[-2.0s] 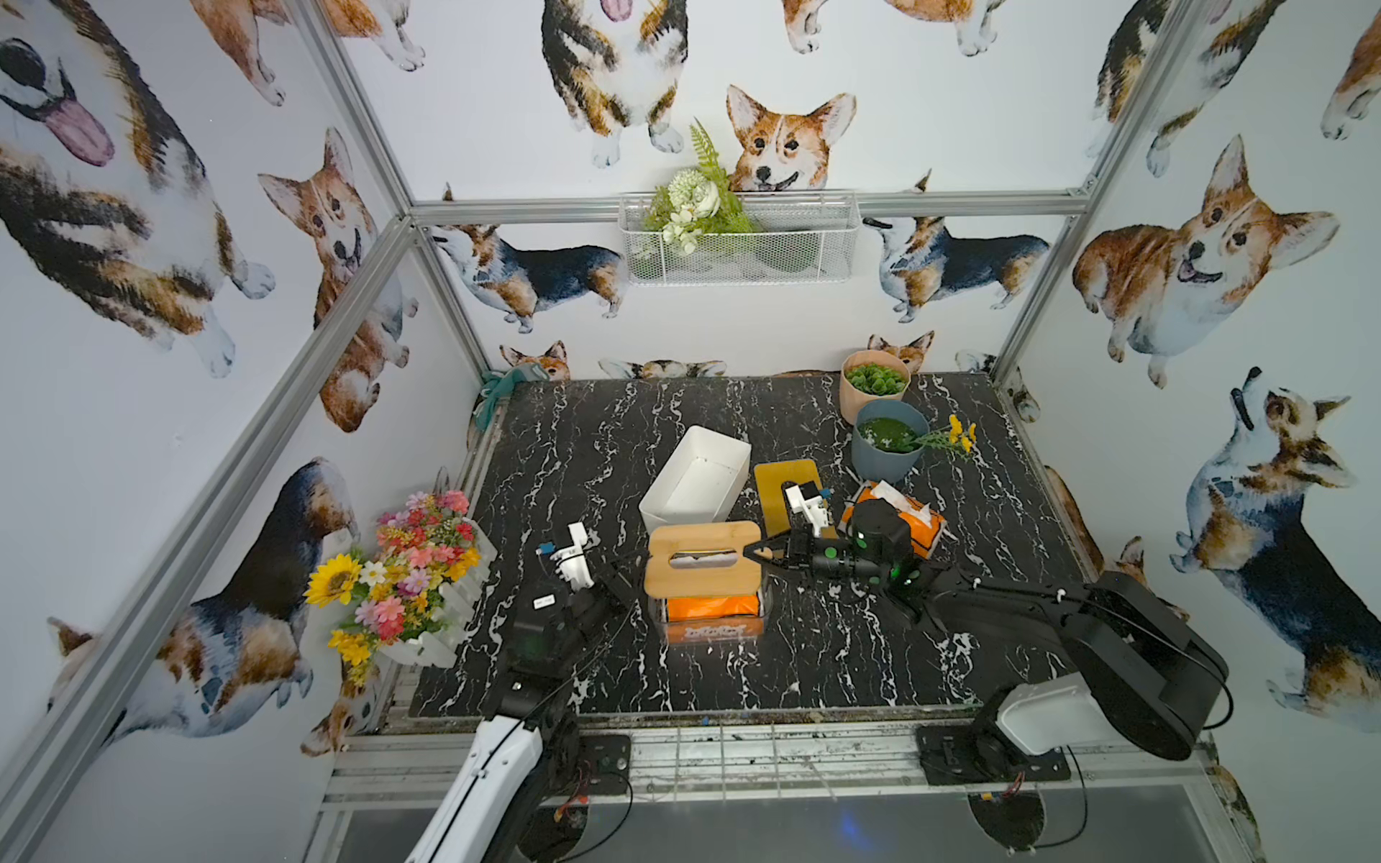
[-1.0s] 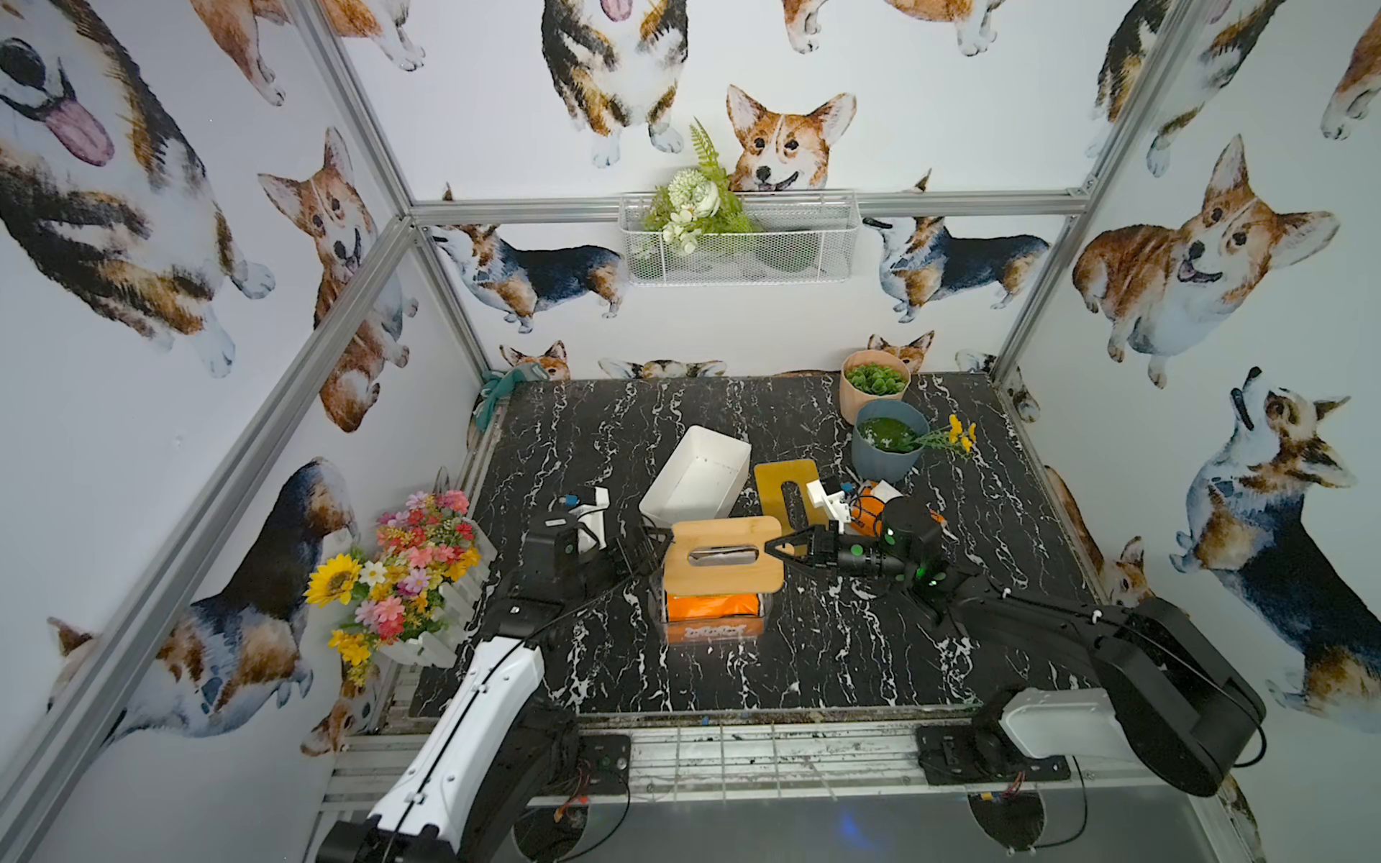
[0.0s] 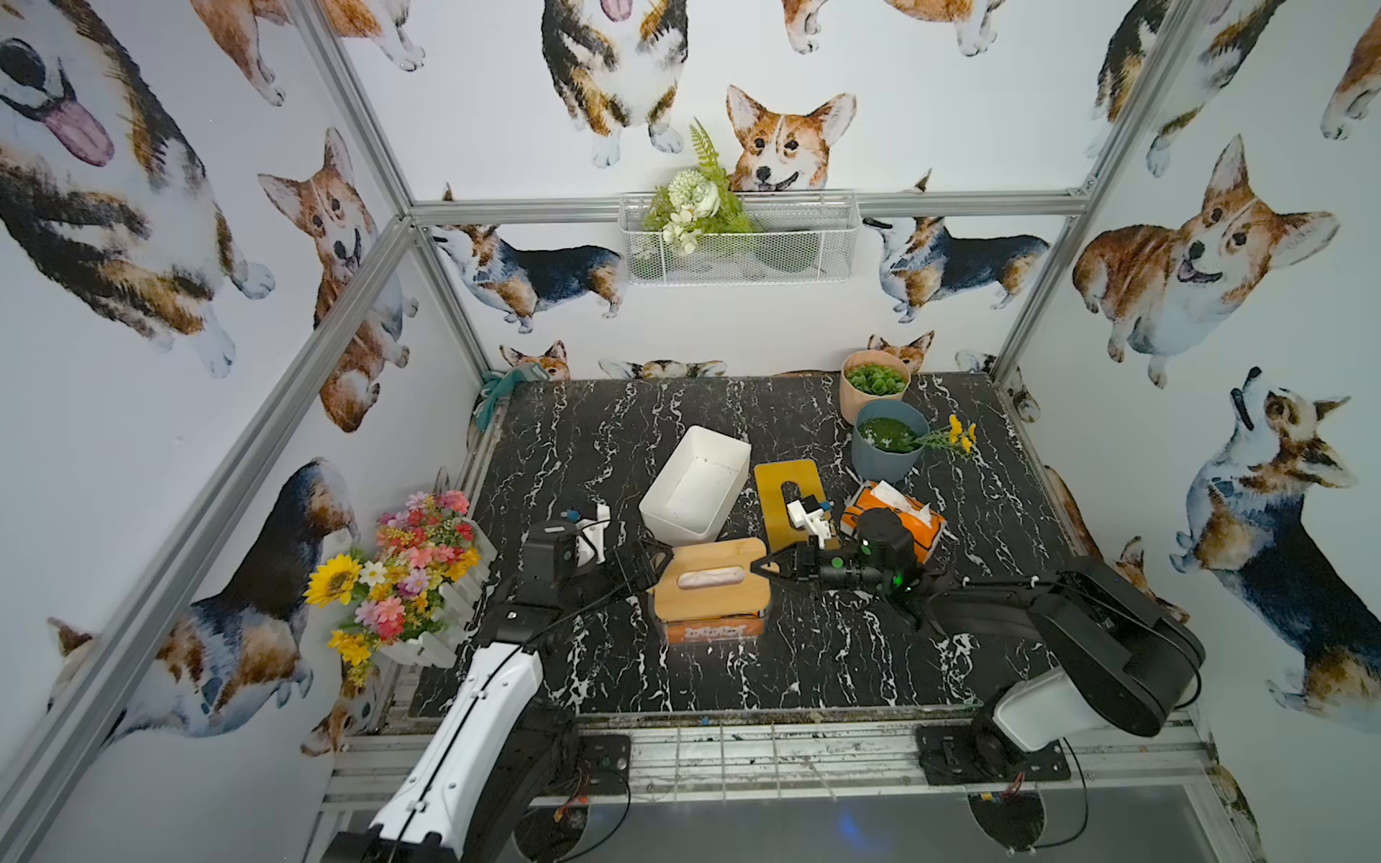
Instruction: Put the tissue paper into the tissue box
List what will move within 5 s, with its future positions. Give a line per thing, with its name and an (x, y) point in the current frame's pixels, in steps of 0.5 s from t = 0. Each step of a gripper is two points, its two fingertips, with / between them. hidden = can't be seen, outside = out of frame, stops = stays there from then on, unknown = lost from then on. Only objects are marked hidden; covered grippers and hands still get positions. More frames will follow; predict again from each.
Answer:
wooden slotted lid: (710, 580) (712, 583) (728, 569) (738, 562) stops
clear plastic tissue box: (712, 602) (712, 602) (727, 595) (737, 591) stops
orange tissue pack: (712, 602) (712, 602) (727, 595) (737, 591) stops
robot's left gripper: (634, 574)/(670, 555) (640, 585)/(674, 565) (679, 586)/(713, 570) (684, 572)/(718, 559) (665, 566)/(701, 552) (673, 570)/(704, 557) (680, 567)/(706, 557) (686, 566)/(703, 558) stops
robot's right gripper: (754, 569)/(754, 570) (754, 572)/(755, 573) (776, 560)/(777, 562) (779, 550)/(779, 551) (779, 559)/(779, 560) (776, 557)/(777, 559) (782, 565)/(782, 566) (780, 567)/(781, 569) (779, 566)/(780, 571) (773, 556)/(778, 565) (775, 553)/(782, 562)

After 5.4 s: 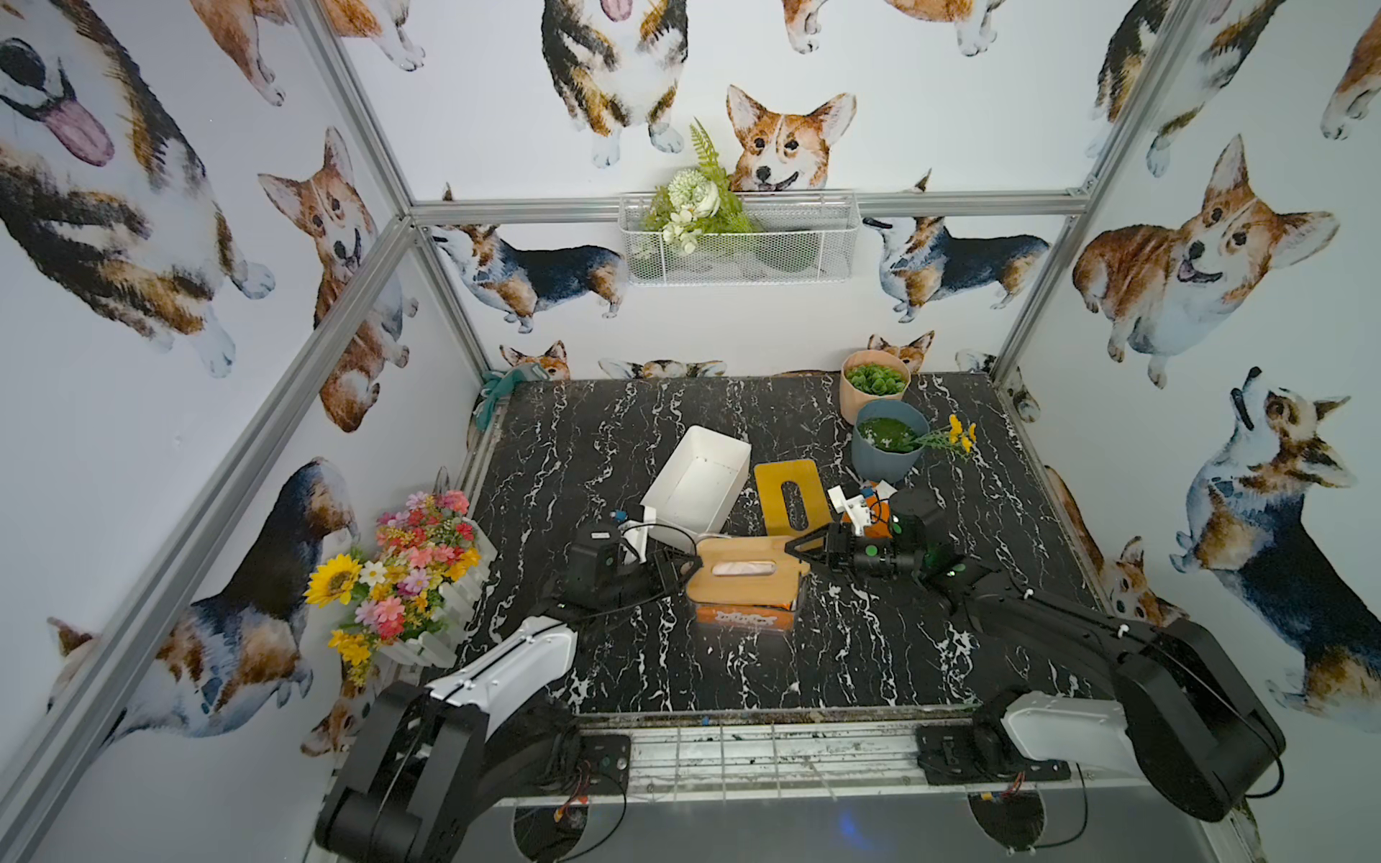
robot's left gripper: (689, 570)/(699, 567) (690, 570)/(700, 566) (690, 570)/(699, 566) (690, 566)/(700, 563) (693, 561)/(702, 557) (698, 565)/(707, 562) (700, 565)/(708, 562) (700, 565)/(708, 562) (698, 565)/(708, 562) (684, 566)/(709, 559) (654, 544)/(694, 540)
robot's right gripper: (787, 547)/(795, 556) (809, 554)/(818, 564) (791, 580)/(801, 589) (789, 578)/(797, 586) (790, 566)/(800, 574) (802, 553)/(812, 562) (810, 568)/(821, 577) (795, 587)/(807, 596) (794, 581)/(807, 590) (797, 550)/(812, 555) (725, 552)/(746, 550)

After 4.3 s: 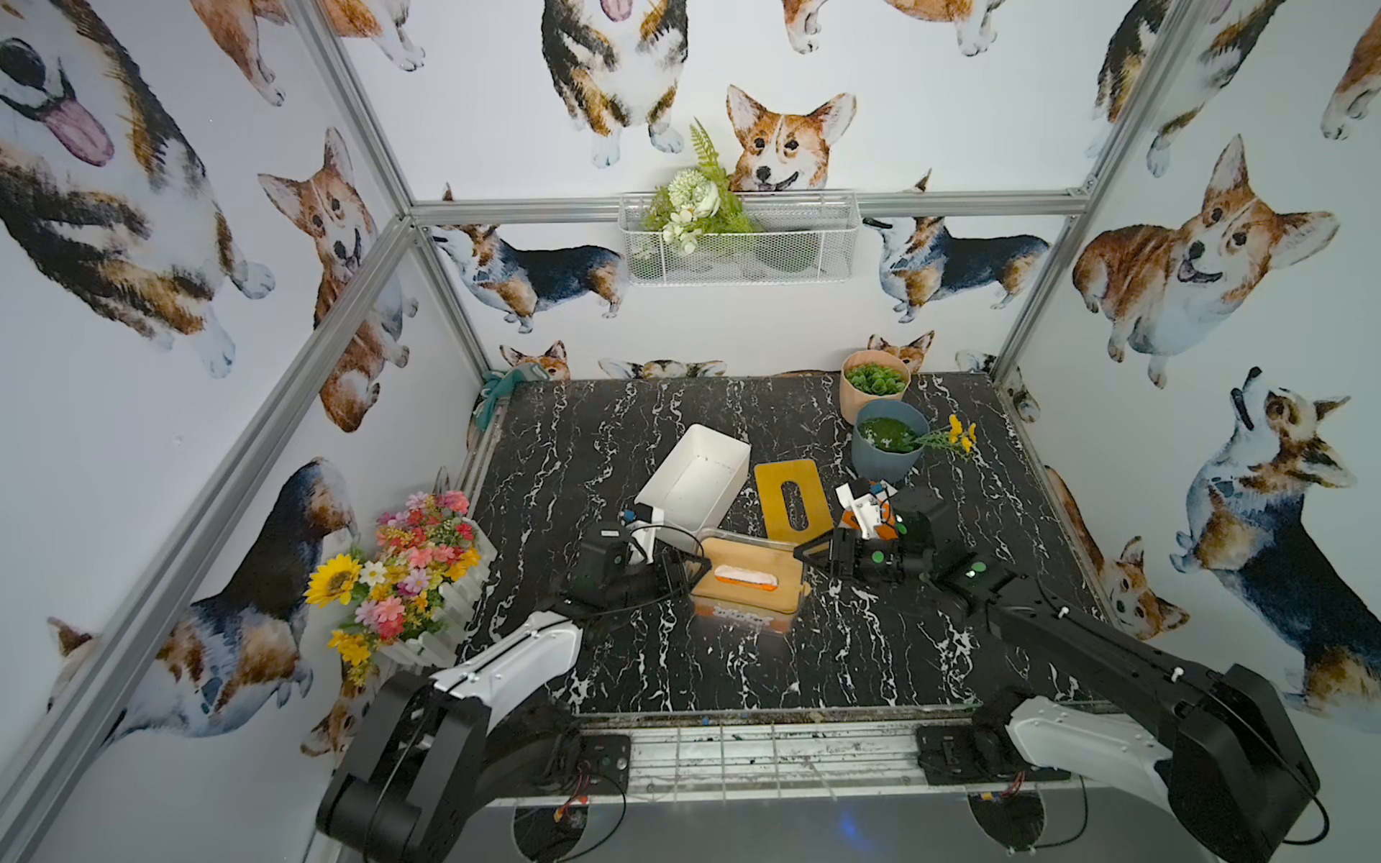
robot's left gripper: (690, 573)/(708, 567) (668, 552)/(702, 547) (633, 545)/(673, 537) stops
robot's right gripper: (796, 553)/(810, 559) (757, 544)/(775, 545) (714, 568)/(737, 566) (732, 574)/(754, 574) (732, 575)/(753, 576) (734, 577)/(750, 577) (740, 575)/(743, 575) (745, 566)/(745, 566) (740, 578)/(741, 578) (723, 571)/(746, 563) (727, 560)/(744, 538)

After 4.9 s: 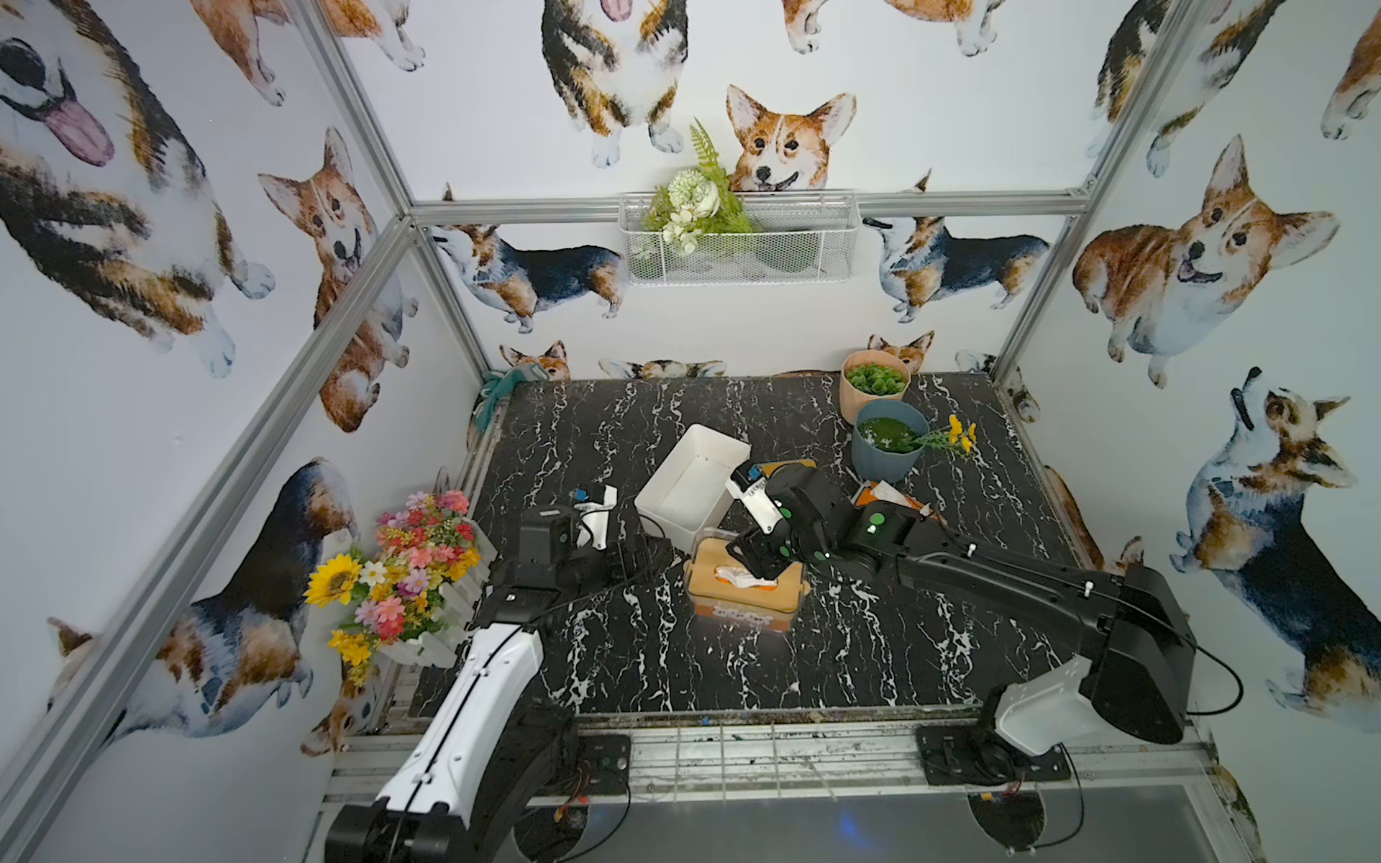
robot's right gripper: (730, 550)/(752, 532) (732, 571)/(736, 552) (738, 576)/(739, 559) (741, 584)/(741, 569) (746, 594)/(746, 571) (745, 584)/(745, 579) (741, 576)/(741, 576) (736, 608)/(736, 570) (737, 574)/(755, 523) (795, 537)/(826, 529) (795, 569)/(818, 568)

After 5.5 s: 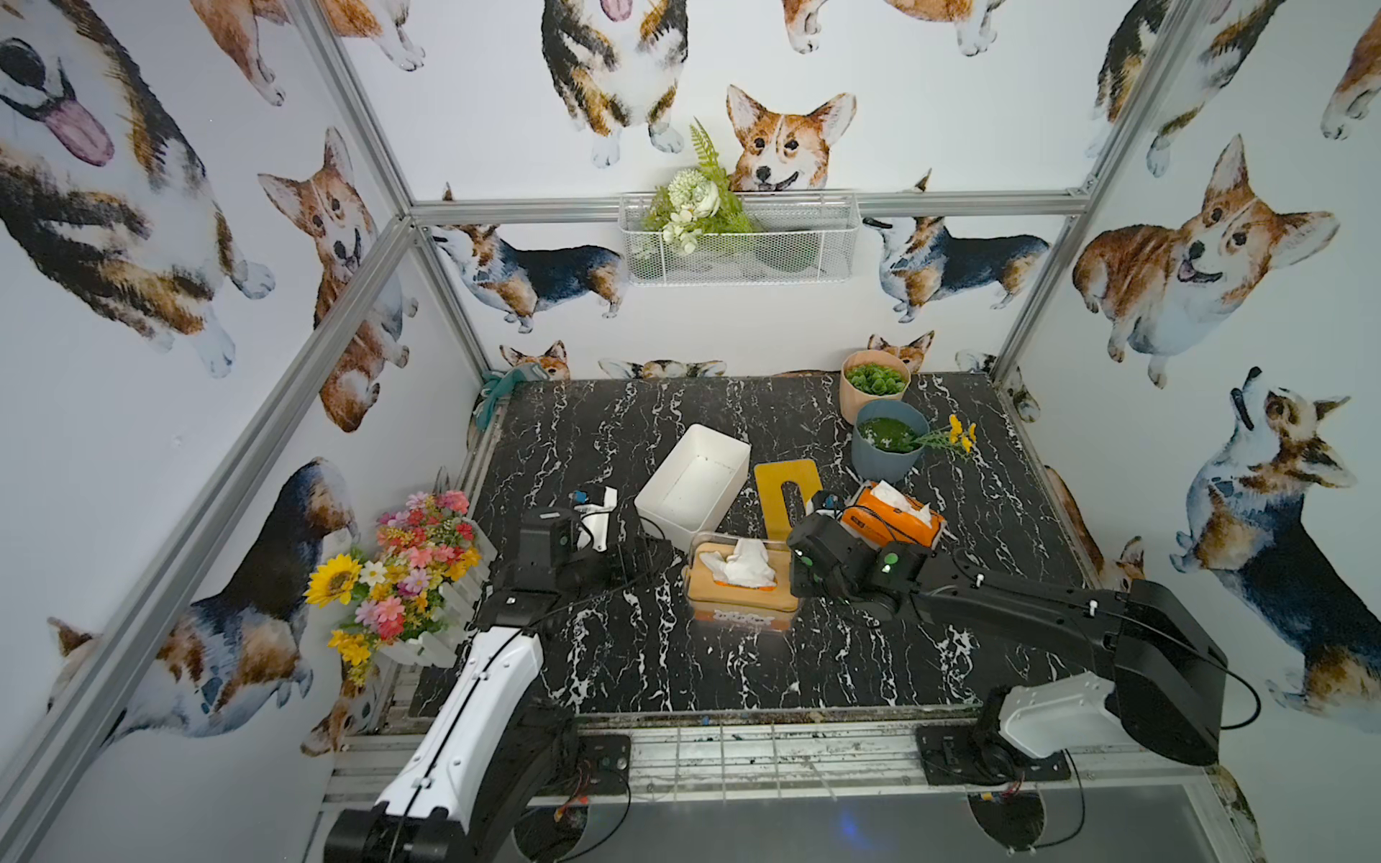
wooden slotted lid: (744, 578) (757, 539) (850, 436) (843, 451) (840, 465) (845, 471) (844, 474) (827, 462) (766, 423) (708, 408) (716, 436)
clear plastic tissue box: (742, 585) (757, 544) (850, 440) (839, 457) (834, 471) (837, 478) (836, 481) (821, 469) (762, 431) (706, 419) (716, 447)
orange tissue pack: (742, 589) (757, 546) (848, 444) (838, 461) (833, 476) (835, 482) (833, 485) (820, 474) (762, 438) (706, 425) (716, 453)
white plastic box: (693, 488) (693, 488) (693, 488) (693, 488) (693, 488) (694, 488) (697, 488) (710, 513) (693, 544) (716, 578) (723, 583)
robot's left gripper: (628, 551)/(669, 548) (628, 550)/(668, 547) (627, 550)/(668, 547) (624, 547)/(662, 536) (649, 530)/(682, 516) (654, 524)/(680, 511) (650, 529)/(670, 519) (652, 524)/(652, 524) (626, 546)/(628, 545) (650, 569)/(651, 569) (660, 573)/(661, 573)
robot's right gripper: (799, 564)/(804, 564) (815, 518)/(816, 518) (913, 434)/(915, 434) (909, 439)/(911, 440) (899, 458)/(900, 458) (901, 465)/(902, 465) (898, 469)/(899, 469) (896, 461)/(898, 462) (819, 409)/(821, 409) (753, 395)/(754, 395) (759, 422)/(761, 422)

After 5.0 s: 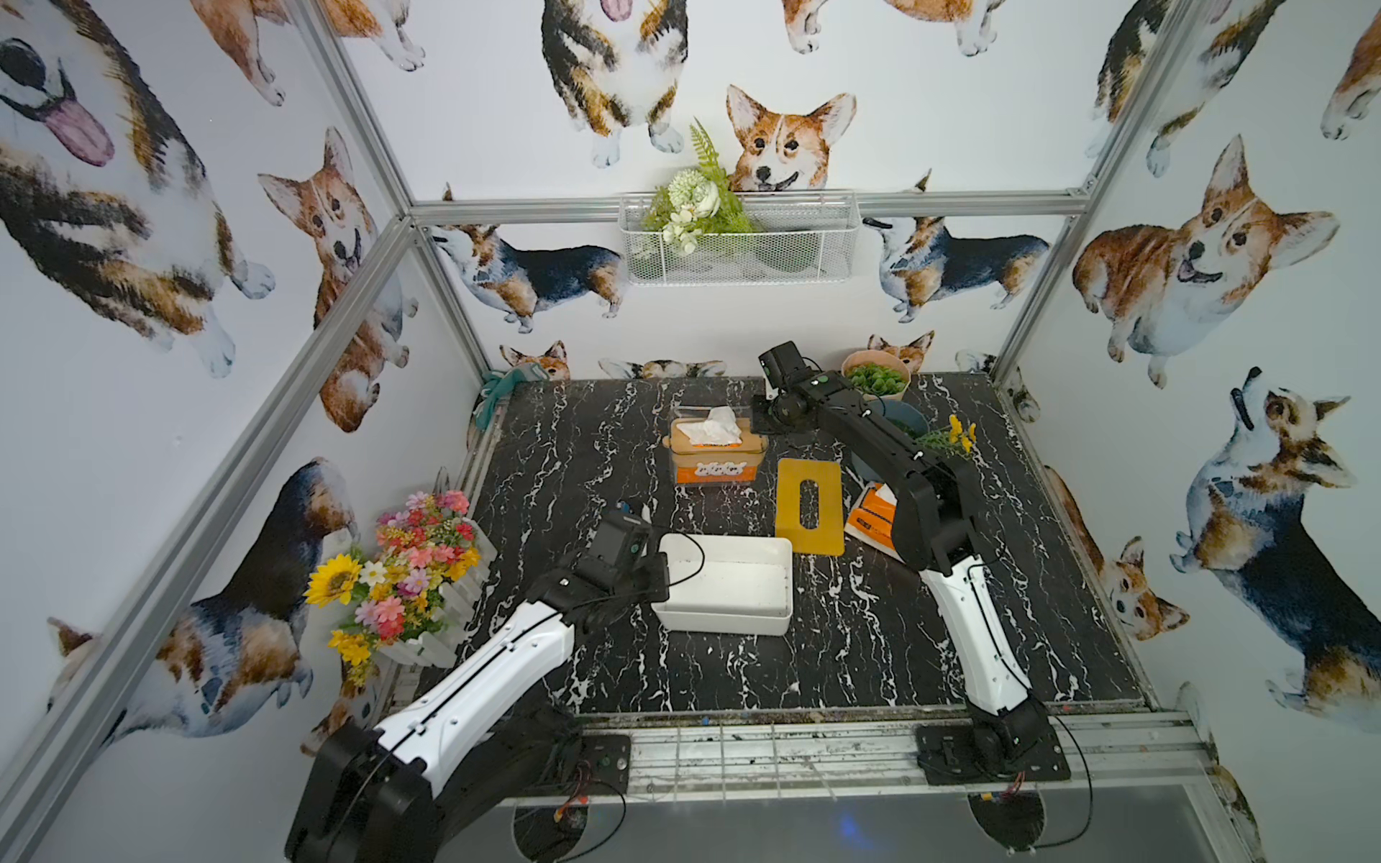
orange tissue pack: (898, 526) (898, 526) (898, 526) (898, 526) (898, 526) (898, 526) (896, 528) (897, 530) (900, 537) (892, 534) (846, 508)
robot's left gripper: (660, 573)/(661, 573) (668, 569)/(669, 569) (656, 566)/(683, 565) (638, 540)/(691, 545) (633, 545)/(685, 557) (616, 546)/(671, 557) (627, 552)/(680, 563) stops
robot's right gripper: (759, 422)/(761, 422) (755, 421)/(762, 421) (759, 389)/(785, 390) (825, 455)/(862, 457) (885, 506)/(926, 514) (872, 507)/(910, 507) (879, 502)/(909, 499) (881, 508)/(900, 506) (890, 522)/(901, 521) (890, 526)/(890, 526) (866, 480)/(867, 480)

